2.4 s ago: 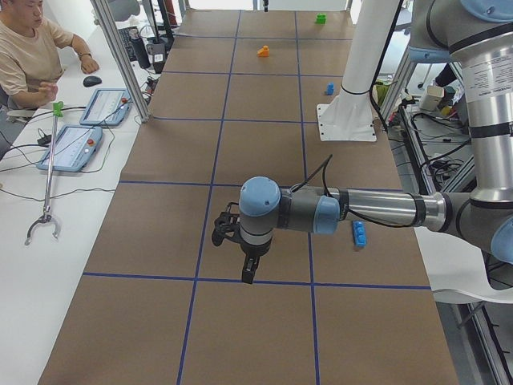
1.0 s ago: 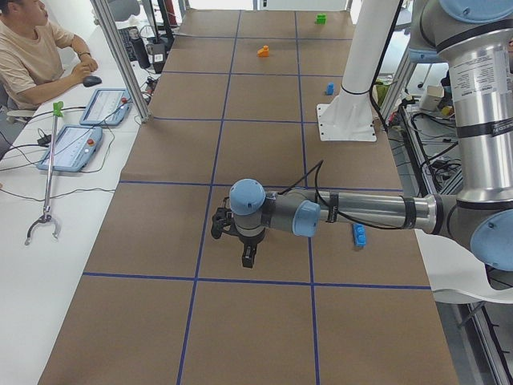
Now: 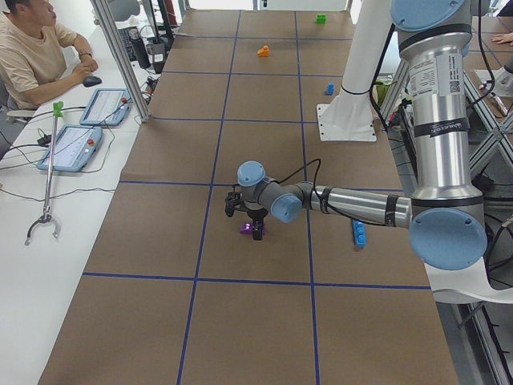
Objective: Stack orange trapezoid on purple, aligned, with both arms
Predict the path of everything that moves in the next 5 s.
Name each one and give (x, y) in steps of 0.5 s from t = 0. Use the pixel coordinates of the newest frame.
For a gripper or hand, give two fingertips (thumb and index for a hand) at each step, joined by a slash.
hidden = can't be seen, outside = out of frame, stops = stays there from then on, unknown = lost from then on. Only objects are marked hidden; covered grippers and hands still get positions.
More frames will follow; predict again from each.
purple trapezoid block: (252, 229) (252, 229) (254, 192) (255, 151) (255, 138) (256, 124) (256, 115) stops
robot's left gripper: (260, 238)/(262, 217) (259, 232)/(261, 217) (260, 216)/(261, 209) (262, 155)/(263, 149) (270, 121)/(271, 116) (264, 116)/(265, 112) (262, 118)/(263, 114) (261, 120)/(262, 115) (261, 120)/(261, 116) (260, 121)/(261, 113) (256, 110)/(257, 98)

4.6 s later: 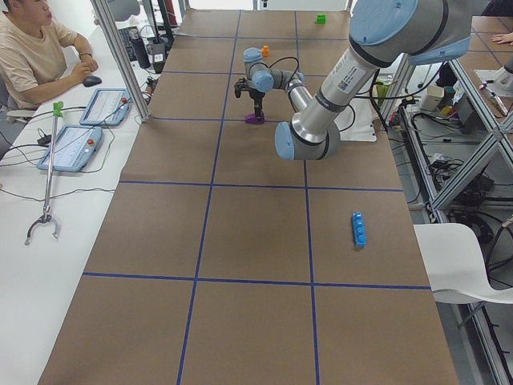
robot's left gripper: (260, 120)/(261, 110) (254, 106)/(255, 94) (251, 101)/(252, 88) (251, 101)/(252, 88) (252, 101)/(252, 88) (251, 102)/(252, 89) (252, 101)/(252, 88) (251, 101)/(252, 88) (254, 116)/(256, 102) (254, 137)/(258, 123) (254, 145)/(259, 130)
robot's right gripper: (266, 8)/(264, 3) (265, 12)/(263, 6) (265, 29)/(263, 24) (266, 41)/(264, 35) (264, 52)/(262, 44) (265, 54)/(263, 46) (265, 55)/(264, 50) (264, 55)/(263, 53) (255, 65)/(254, 62) (258, 89)/(258, 86) (262, 105)/(262, 101)

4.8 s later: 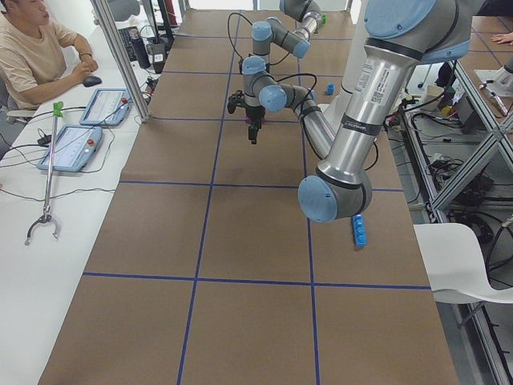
robot's left gripper: (254, 143)/(259, 129) (254, 145)/(259, 131) (255, 145)/(259, 131) (255, 145)/(259, 131) (255, 145)/(259, 131) (255, 145)/(259, 131) (255, 144)/(259, 130) (255, 144)/(259, 129) (255, 143)/(259, 129) (254, 143)/(259, 128) (247, 156)/(254, 142)
robot's right gripper: (261, 100)/(261, 97) (262, 108)/(262, 104) (261, 111)/(261, 107) (261, 112)/(261, 108) (261, 113)/(261, 109) (261, 114)/(261, 110) (262, 115)/(262, 110) (262, 115)/(261, 111) (261, 115)/(261, 110) (260, 111)/(259, 101) (260, 82)/(259, 73)

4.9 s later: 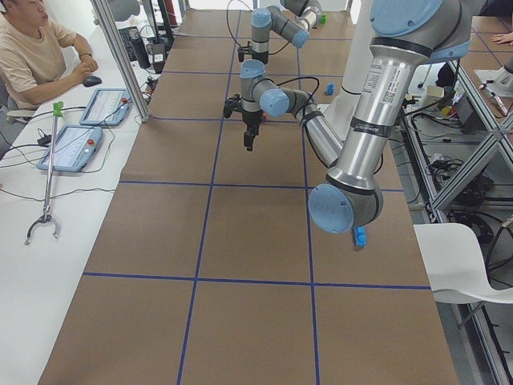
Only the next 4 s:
hand on the left: (82, 65)/(90, 67) (82, 65)/(90, 67) (82, 65)/(90, 67) (82, 65)/(90, 67) (82, 65)/(90, 67) (82, 64)/(90, 67) (80, 63)/(88, 66) (74, 61)/(81, 63) (68, 59)/(75, 61)
robot's left gripper: (250, 151)/(256, 136) (235, 185)/(245, 168) (222, 240)/(231, 215) (215, 265)/(227, 238) (221, 269)/(231, 241) (222, 274)/(231, 246) (230, 285)/(237, 256) (232, 287)/(239, 258) (230, 283)/(237, 254)
robot's right gripper: (260, 89)/(259, 80) (257, 54)/(255, 46) (257, 20)/(254, 12) (262, 5)/outside stops

